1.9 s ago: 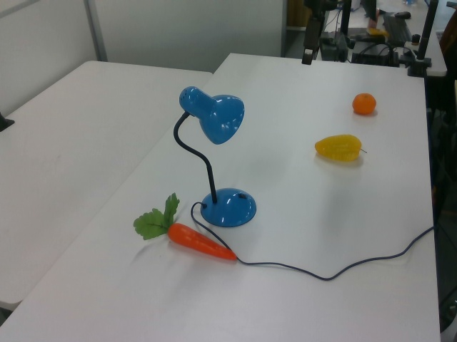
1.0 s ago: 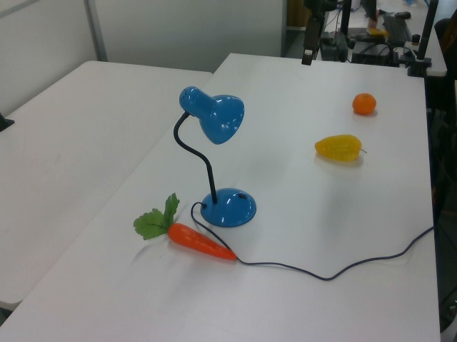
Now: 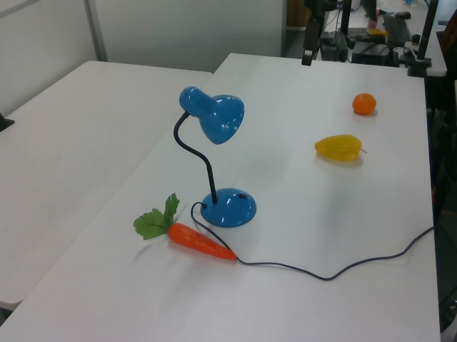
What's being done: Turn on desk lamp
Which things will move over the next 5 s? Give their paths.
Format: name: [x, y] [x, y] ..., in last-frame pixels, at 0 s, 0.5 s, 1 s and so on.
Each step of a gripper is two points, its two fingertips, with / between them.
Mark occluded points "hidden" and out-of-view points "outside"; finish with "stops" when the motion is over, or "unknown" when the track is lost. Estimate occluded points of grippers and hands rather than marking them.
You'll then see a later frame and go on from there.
gripper: [311, 55]/[306, 65] [308, 62]/[307, 67] [307, 67]/[307, 68] [305, 76]/[305, 76] [295, 97]/[295, 97] [282, 120]/[282, 120] [266, 140]/[266, 140] [253, 162]/[253, 162] [246, 178]/[246, 179] [243, 188]/[244, 188] [243, 193]/[243, 193]

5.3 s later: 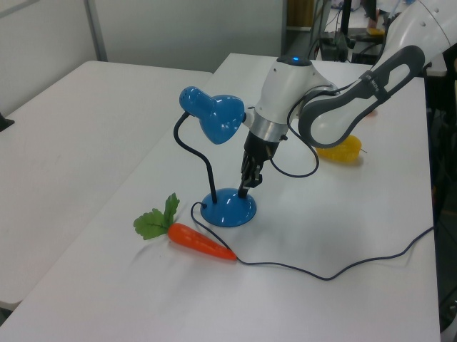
gripper: [242, 194]/[242, 194] [242, 194]/[242, 194] [241, 194]/[241, 195] [241, 195]/[241, 195] [240, 194]/[241, 195] [240, 194]/[240, 194] [238, 193]/[238, 194] [239, 183]/[239, 183] [274, 162]/[274, 162] [314, 122]/[315, 124] [329, 79]/[329, 92]

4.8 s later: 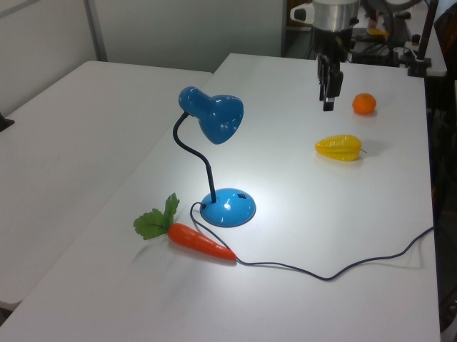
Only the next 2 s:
gripper: [324, 101]/[327, 110] [330, 64]/[325, 77] [322, 47]/[313, 55] [312, 52]/[308, 62] [312, 54]/[308, 65]

